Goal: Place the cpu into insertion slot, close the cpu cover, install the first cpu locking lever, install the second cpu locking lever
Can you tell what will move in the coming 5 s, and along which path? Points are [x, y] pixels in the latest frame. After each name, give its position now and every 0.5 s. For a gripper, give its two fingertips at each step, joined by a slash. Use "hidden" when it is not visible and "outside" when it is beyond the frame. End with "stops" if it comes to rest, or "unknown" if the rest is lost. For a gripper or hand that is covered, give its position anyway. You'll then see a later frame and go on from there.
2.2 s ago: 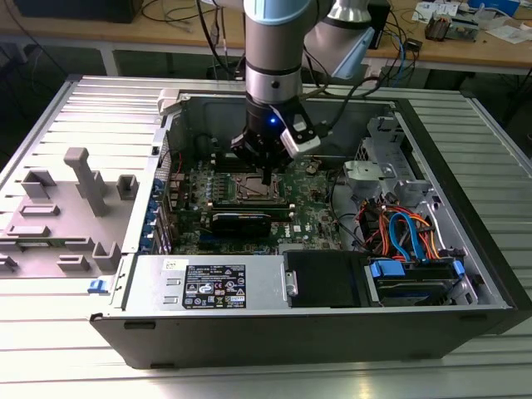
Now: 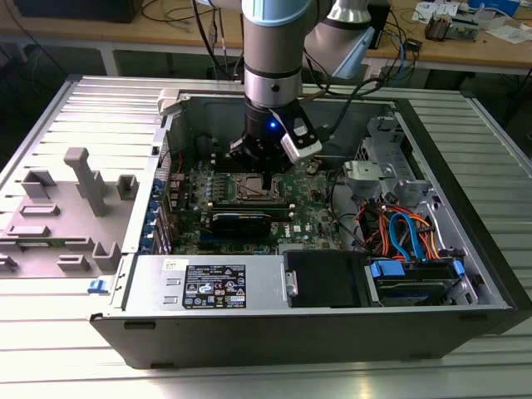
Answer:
gripper: [267, 187]/[266, 187] [267, 187]/[266, 187] [266, 189]/[266, 189] [265, 192]/[264, 192] [259, 193]/[258, 193] [258, 193]/[258, 193] [258, 193]/[258, 193] [259, 193]/[258, 193] [257, 194]/[257, 194] [255, 194]/[255, 194] [253, 196]/[253, 196]

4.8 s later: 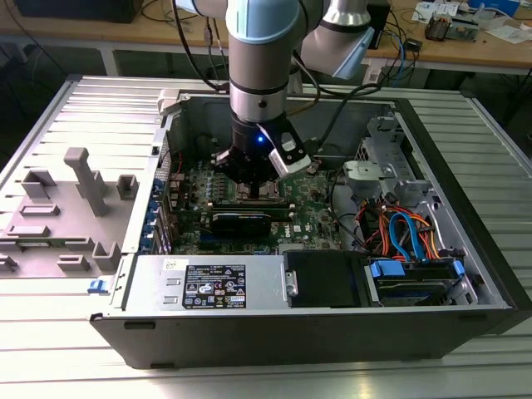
gripper: [254, 195]/[254, 195] [251, 196]/[251, 196] [247, 198]/[247, 198] [247, 197]/[246, 197] [244, 198]/[244, 198] [241, 199]/[241, 199] [240, 200]/[240, 200] [238, 200]/[238, 200] stops

